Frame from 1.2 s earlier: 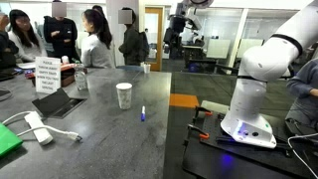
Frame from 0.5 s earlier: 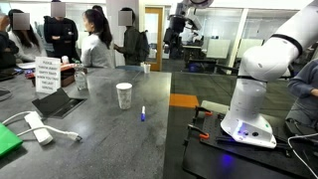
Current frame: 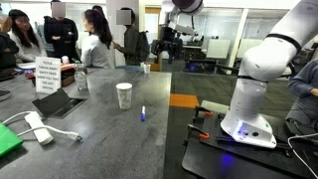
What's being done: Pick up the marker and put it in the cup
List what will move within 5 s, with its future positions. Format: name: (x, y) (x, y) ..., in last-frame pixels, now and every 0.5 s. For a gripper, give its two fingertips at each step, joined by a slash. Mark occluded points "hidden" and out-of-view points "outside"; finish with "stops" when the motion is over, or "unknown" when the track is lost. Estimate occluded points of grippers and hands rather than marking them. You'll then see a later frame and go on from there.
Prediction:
white marker with blue cap: (143, 113) (143, 113) (143, 113) (143, 113) (143, 113) (143, 113) (144, 111) (145, 101) (141, 84) (134, 77) (128, 78)
gripper: (169, 64)/(156, 63) (162, 77)/(147, 76) (163, 91)/(149, 91) (159, 97)/(145, 97) (152, 103)/(139, 105) (149, 108)/(139, 109) (146, 109)/(143, 110) (145, 97)/(142, 98) (143, 76)/(140, 76) (133, 69)/(131, 69) (127, 71)/(124, 71)

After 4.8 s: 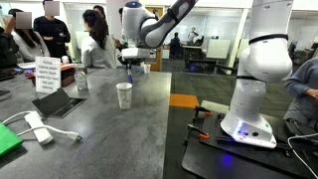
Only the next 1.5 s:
white marker with blue cap: (130, 77) (125, 81) (123, 83) (123, 84)
gripper: (129, 69)/(127, 69) (124, 73)/(121, 73) (122, 73)/(119, 73) (122, 74)/(116, 75)

